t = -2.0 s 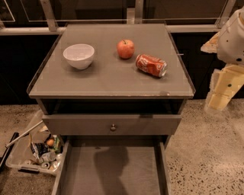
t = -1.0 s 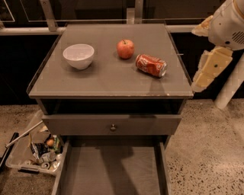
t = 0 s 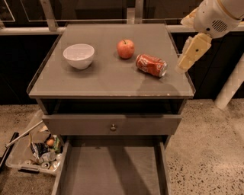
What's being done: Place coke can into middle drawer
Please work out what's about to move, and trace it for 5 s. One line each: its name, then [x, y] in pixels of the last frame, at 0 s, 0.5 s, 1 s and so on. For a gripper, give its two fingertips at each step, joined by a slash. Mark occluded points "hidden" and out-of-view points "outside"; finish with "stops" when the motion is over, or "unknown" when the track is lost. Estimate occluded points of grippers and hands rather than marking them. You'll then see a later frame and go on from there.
red coke can: [151, 66] [151, 66] [151, 66] [151, 66] [151, 66] [151, 66] [151, 66] [150, 67] [149, 67] [153, 67] [159, 69]
robot gripper: [179, 71]/[181, 22] [168, 73]/[171, 27] [159, 75]/[163, 35] [153, 78]/[160, 41] [149, 79]/[158, 45] [146, 81]/[156, 49] [145, 78]/[153, 54] [146, 74]/[151, 58] [146, 74]/[150, 59] [149, 74]/[153, 59] [155, 75]/[160, 59]

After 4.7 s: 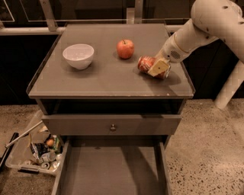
red coke can: [154, 67] [161, 69] [168, 71] [178, 83] [183, 101] [175, 118] [167, 128] [151, 140] [135, 153] [128, 158] [138, 148]
robot gripper: [150, 74]/[154, 59] [158, 76]/[162, 59] [165, 78]/[170, 60] [175, 92]/[180, 71] [179, 110]/[184, 88] [171, 128]/[175, 106] [164, 139]/[167, 116] [148, 152]/[151, 129] [132, 164]/[136, 142] [124, 169]/[128, 148] [134, 158]/[139, 139]

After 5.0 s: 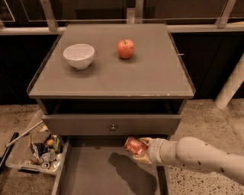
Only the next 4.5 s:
red coke can: [138, 148] [137, 149] [135, 152] [134, 155] [132, 158] [131, 162] [129, 165] stops
robot gripper: [134, 158]/[139, 139] [133, 159]/[138, 140] [132, 161]/[136, 143] [130, 164]/[134, 146] [129, 166]/[132, 150] [128, 170]/[131, 153] [127, 174]/[129, 157] [127, 173]/[129, 157] [127, 174]/[129, 157] [130, 184]/[132, 150]

